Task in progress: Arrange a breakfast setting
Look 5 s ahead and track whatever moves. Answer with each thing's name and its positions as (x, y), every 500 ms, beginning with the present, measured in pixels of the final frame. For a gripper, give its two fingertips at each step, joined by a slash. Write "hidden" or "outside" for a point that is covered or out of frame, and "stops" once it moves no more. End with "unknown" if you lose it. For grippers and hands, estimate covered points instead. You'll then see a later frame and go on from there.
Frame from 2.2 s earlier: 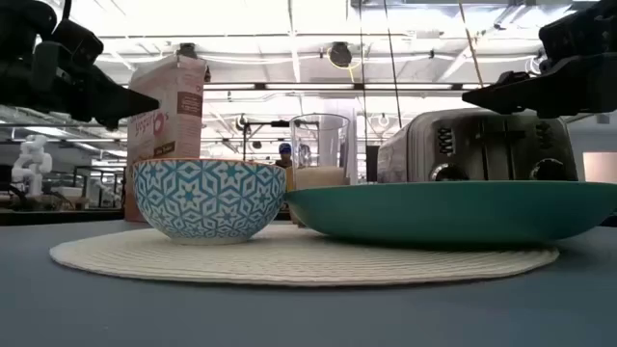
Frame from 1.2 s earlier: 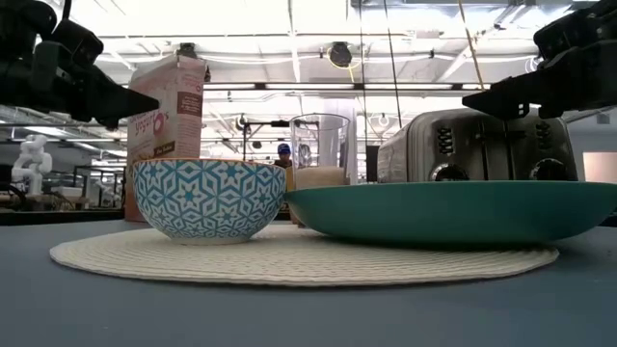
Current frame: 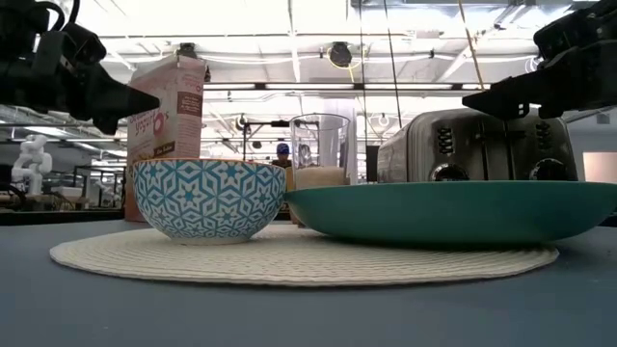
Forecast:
robot's left gripper: (160, 102)/(160, 102) (163, 114)/(162, 99) (164, 113)/(163, 88) (162, 45)/(156, 16) outside (184, 18)/(197, 13) (186, 55)/(199, 54) (178, 71)/(192, 69) (187, 96)/(200, 95) (190, 100)/(202, 99) (193, 100)/(198, 99)

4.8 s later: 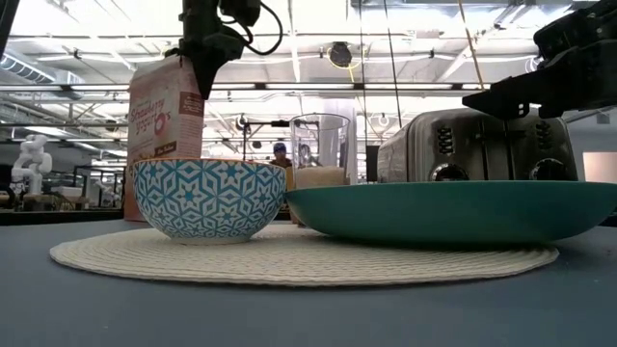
pink cereal box: (166, 140) (167, 139) (168, 139) (171, 135) (185, 118) (201, 98) (220, 73) (233, 64) (244, 59) (262, 51) (297, 27)
robot's left gripper: (192, 100)/(199, 99) (193, 100)/(198, 99) (196, 100)/(196, 100) (196, 99)/(196, 99) (198, 90)/(198, 90) (223, 37)/(223, 37) (229, 8)/(229, 8) (230, 7)/(230, 7) outside outside outside
robot's right gripper: (480, 91)/(457, 105) (480, 91)/(457, 104) (480, 91)/(457, 105) (480, 91)/(457, 105) (480, 91)/(457, 105) (480, 91)/(457, 104) (477, 72)/(456, 99) (475, 33)/(455, 79) (477, 18)/(455, 67) outside/(456, 51) outside/(439, 26)

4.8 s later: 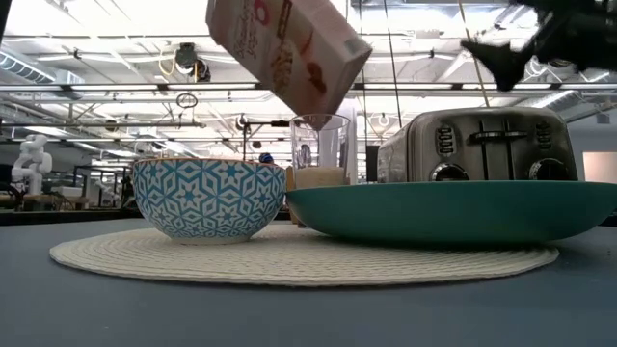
pink cereal box: (286, 38) (312, 12) (330, 2) (347, 0) (355, 0) (352, 0) (339, 0) (340, 0) (341, 0) (343, 0) (353, 0)
robot's right gripper: outside/(451, 34) outside/(415, 34) outside/(388, 27) outside/(385, 50) outside/(400, 63) outside/(431, 66) outside/(426, 66) outside/(414, 54) outside/(397, 46) outside/(401, 24) outside/(410, 3)

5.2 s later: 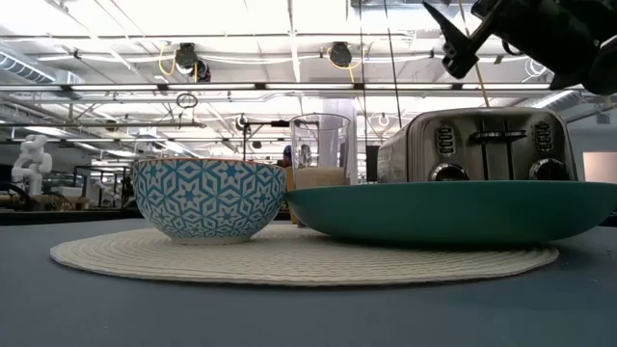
pink cereal box: (357, 0) (375, 0) (382, 0) (386, 0) (386, 0) (387, 0) stops
robot's right gripper: outside outside outside outside/(409, 1) outside outside outside outside outside outside outside/(409, 4)

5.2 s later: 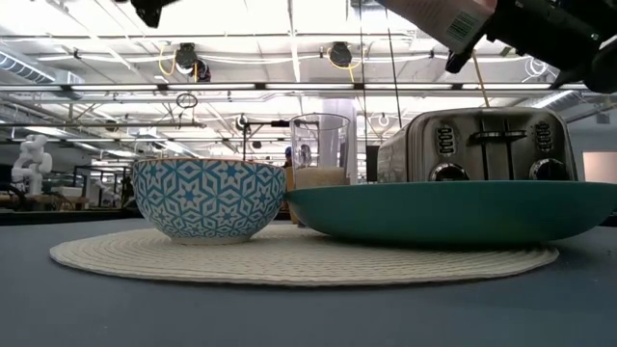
pink cereal box: (391, 0) (372, 0) (355, 3) (358, 19) (364, 36) (366, 52) (366, 57) (366, 60) (365, 62) (361, 61) (355, 60)
robot's left gripper: outside (204, 33)/(199, 20) stops
robot's right gripper: outside outside/(393, 4) outside/(389, 6) outside/(396, 21) outside/(403, 36) (423, 16)/(409, 53) (421, 11)/(407, 48) (421, 12)/(406, 48) (423, 10)/(407, 44) (414, 19)/(400, 51) (413, 7)/(398, 39)

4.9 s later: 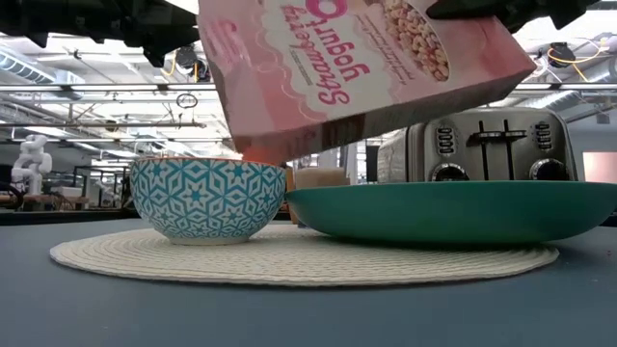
pink cereal box: (355, 60) (354, 60) (353, 59) (353, 58) (351, 53) (347, 48) (348, 51) (349, 55) (348, 54) stops
robot's right gripper: (413, 8)/(399, 41) (412, 5)/(397, 38) (410, 3)/(397, 34) (410, 5)/(397, 33) (410, 5)/(398, 34) outside/(396, 27) stops

